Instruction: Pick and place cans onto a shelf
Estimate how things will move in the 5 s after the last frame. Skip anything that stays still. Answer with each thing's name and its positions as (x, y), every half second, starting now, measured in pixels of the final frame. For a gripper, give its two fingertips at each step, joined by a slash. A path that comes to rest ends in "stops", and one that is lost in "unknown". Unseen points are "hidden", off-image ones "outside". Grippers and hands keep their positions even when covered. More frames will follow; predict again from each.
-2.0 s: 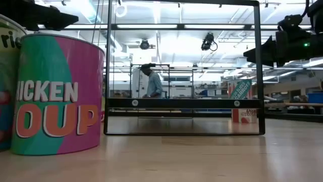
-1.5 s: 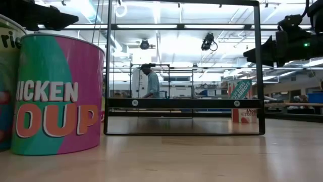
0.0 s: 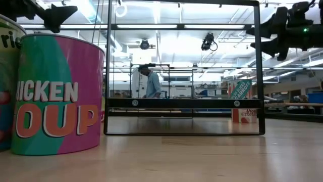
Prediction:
green peas and carrots can: (240, 90) (240, 90) (240, 90) (240, 90) (241, 90) (242, 90) (242, 90) (225, 76) (201, 81) (177, 92) (171, 95)
robot's left gripper: (77, 7)/outside outside outside (90, 1)/outside stops
robot's right gripper: (245, 33)/(250, 45) (238, 35)/(240, 45) (226, 60)/(231, 65) (225, 70)/(228, 72) (225, 84)/(228, 83) (235, 88)/(238, 88) (238, 89)/(241, 89) (227, 77)/(229, 78) (190, 82)/(194, 82) (168, 91)/(174, 91) (177, 76)/(181, 77)

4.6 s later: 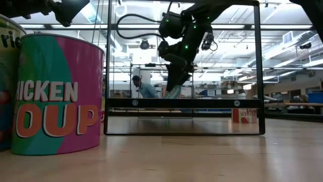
green peas and carrots can: (172, 95) (171, 95) (167, 94) (160, 94) (158, 94) (158, 94) (158, 94) (158, 94) (157, 94) (153, 94) (149, 94)
robot's right gripper: (167, 90)/(174, 90) (185, 79)/(188, 78) (180, 91)/(182, 87) (178, 89)/(178, 84) (167, 83)/(166, 81) (163, 80)/(158, 75) (165, 83)/(157, 71) (149, 75)/(146, 60) (169, 82)/(163, 68) (169, 97)/(166, 84) (158, 92)/(157, 77)

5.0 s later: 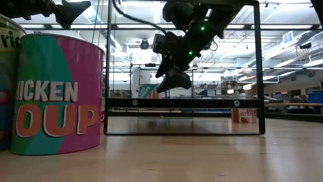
robot's right gripper: (158, 92)/(157, 77) (145, 87)/(142, 72) (139, 89)/(139, 73) (140, 77)/(139, 62) (151, 88)/(147, 75) (152, 83)/(148, 69) (195, 83)/(192, 80) (222, 97)/(222, 95) (239, 112)/(241, 107) (244, 115)/(254, 112) (247, 115)/(255, 112)

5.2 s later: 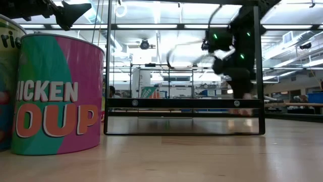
red and white diced tomatoes can: (241, 105) (193, 79) (181, 95) stops
robot's left gripper: (91, 5)/outside (91, 5)/outside (91, 6)/outside (92, 6)/outside (92, 9)/outside (92, 9)/outside (93, 17)/outside (94, 41)/(93, 26) (95, 47)/(93, 26) (73, 50)/(66, 22) outside
robot's right gripper: (236, 105)/(240, 104) (192, 82)/(191, 81) (182, 96)/(178, 94) (182, 92)/(179, 88) (166, 62)/(165, 62) (147, 57)/(145, 56) (154, 61)/(151, 58) (165, 84)/(163, 79) (171, 57)/(171, 53) (182, 55)/(181, 52) (177, 49)/(175, 45)

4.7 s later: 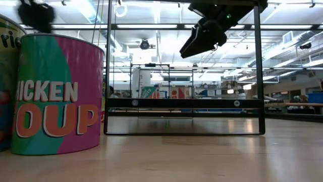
tall orange and yellow can: hidden hidden hidden hidden hidden hidden (132, 29) (142, 28) (153, 27) (163, 26) (163, 26)
robot's left gripper: (44, 34)/outside outside outside outside outside (23, 23)/(29, 8) (118, 35)/(131, 26) (143, 33)/(157, 21) (152, 34)/(165, 23) (156, 31)/(169, 18) (156, 31)/(168, 19)
robot's right gripper: (182, 57)/(180, 52) (174, 44)/(172, 40) (174, 42)/(171, 40) (175, 42)/(171, 39) (177, 41)/(173, 38) (181, 46)/(176, 45) (174, 33)/(170, 35) (170, 27)/(173, 28) (166, 28)/(171, 27) (161, 33)/(166, 32) (160, 34)/(164, 32)

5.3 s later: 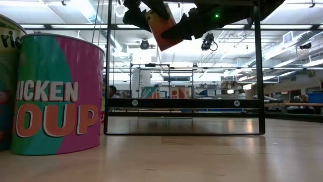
tall orange and yellow can: (164, 28) (166, 34) (179, 40) (184, 26) (183, 35) (192, 54) (197, 62) (189, 75) (186, 80) (185, 84) (187, 85)
robot's left gripper: (158, 31)/(169, 17) (152, 29)/(162, 17) (137, 30)/(148, 24) (148, 25)/(161, 17) (146, 30)/(158, 24) (138, 55)/(148, 48) (140, 10)/outside (121, 9)/outside (118, 4)/outside (118, 7)/outside (119, 12)/outside
robot's right gripper: (161, 37)/(165, 35) (163, 44)/(168, 41) (178, 48)/(180, 45) (182, 27)/(182, 32) (178, 43)/(179, 45) (189, 65)/(190, 66) (191, 68)/(194, 72) (184, 82)/(189, 84) (178, 94)/(184, 95) (179, 92)/(184, 93) (181, 98)/(187, 97)

